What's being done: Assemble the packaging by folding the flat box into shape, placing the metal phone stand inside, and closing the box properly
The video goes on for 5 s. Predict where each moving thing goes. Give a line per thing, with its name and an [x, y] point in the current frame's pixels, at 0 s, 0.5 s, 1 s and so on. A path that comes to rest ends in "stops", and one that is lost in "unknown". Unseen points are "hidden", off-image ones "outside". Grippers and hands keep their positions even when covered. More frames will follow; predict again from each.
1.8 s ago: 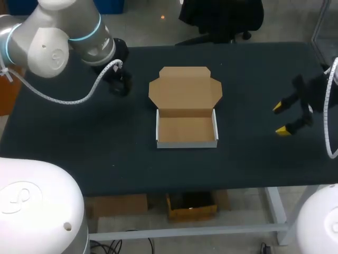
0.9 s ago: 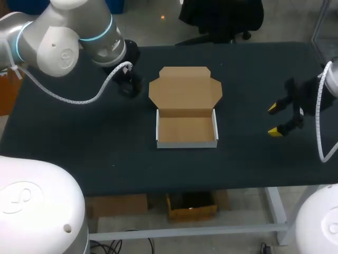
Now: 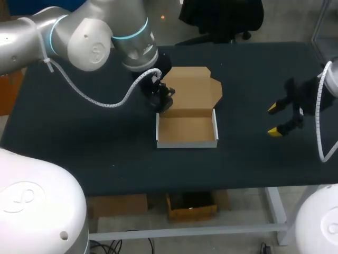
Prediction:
dark metal phone stand: [161, 103] [171, 115] [177, 121] [181, 125] [184, 129] stops
robot's left gripper: [157, 98] [169, 110] [179, 118] [183, 123] [185, 125] [184, 123] [183, 120] [185, 118] [185, 118] [182, 118] [184, 121]

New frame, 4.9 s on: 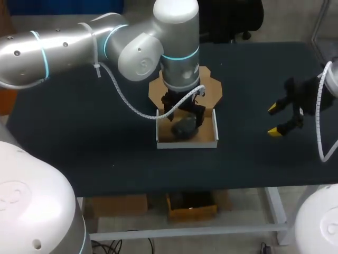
cardboard mailer box: [186, 108] [186, 108] [186, 109] [187, 110] [188, 112] [185, 116] [184, 120] [185, 124] stops
dark metal phone stand: [185, 129] [185, 129] [185, 130] [185, 132] [185, 134] [185, 138] [184, 141] [185, 144] stops
robot's left gripper: [184, 119] [187, 125] [188, 130] [191, 138] [192, 144] [190, 149] [191, 153] [192, 157] [192, 153] [186, 135] [164, 116]

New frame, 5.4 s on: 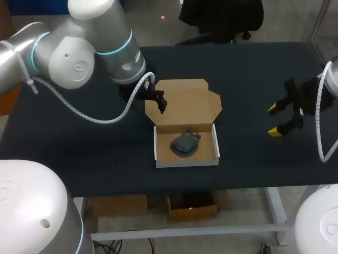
robot's left gripper: [149, 107] [140, 104] [141, 104] [144, 104] [142, 105] [146, 103] [150, 104] [155, 107] [157, 105] stops
robot's right gripper: [273, 120] [273, 120] [273, 120] [273, 120] [273, 120] [273, 119] [271, 113] [266, 108] [263, 105] [262, 104] [261, 102]

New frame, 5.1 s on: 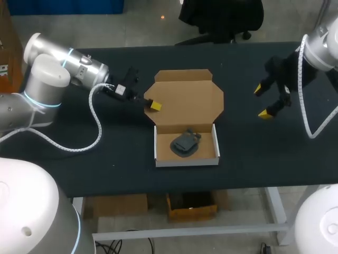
cardboard mailer box: [185, 119] [185, 119] [185, 119] [185, 119] [186, 121] [188, 124] [189, 126] stops
robot's right gripper: [261, 102] [259, 99] [252, 78] [246, 71] [241, 70] [239, 68] [236, 68] [233, 67] [227, 63] [209, 53] [195, 60]

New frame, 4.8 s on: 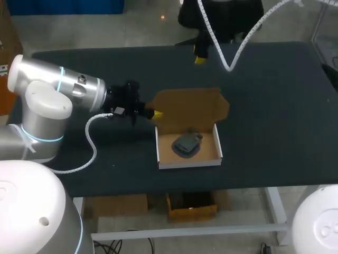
robot's right gripper: [198, 55] [191, 70] [190, 78] [191, 84] [191, 89] [190, 92] [189, 95] [188, 96] [188, 96] [189, 87] [197, 70]

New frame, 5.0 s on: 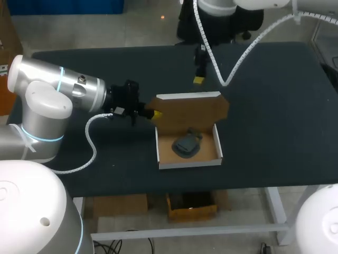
cardboard mailer box: [189, 129] [189, 129] [190, 130] [190, 131] [190, 134] [190, 137] [190, 139] [191, 143] [191, 146] stops
robot's left gripper: [158, 112] [158, 111] [158, 111] [159, 112] [159, 116] [158, 119] [159, 121] [159, 123] [160, 125] [161, 127] [161, 128]
robot's right gripper: [197, 70] [201, 66] [202, 66] [202, 66] [202, 68] [209, 80] [210, 85] [209, 87] [215, 96] [219, 104] [221, 111]

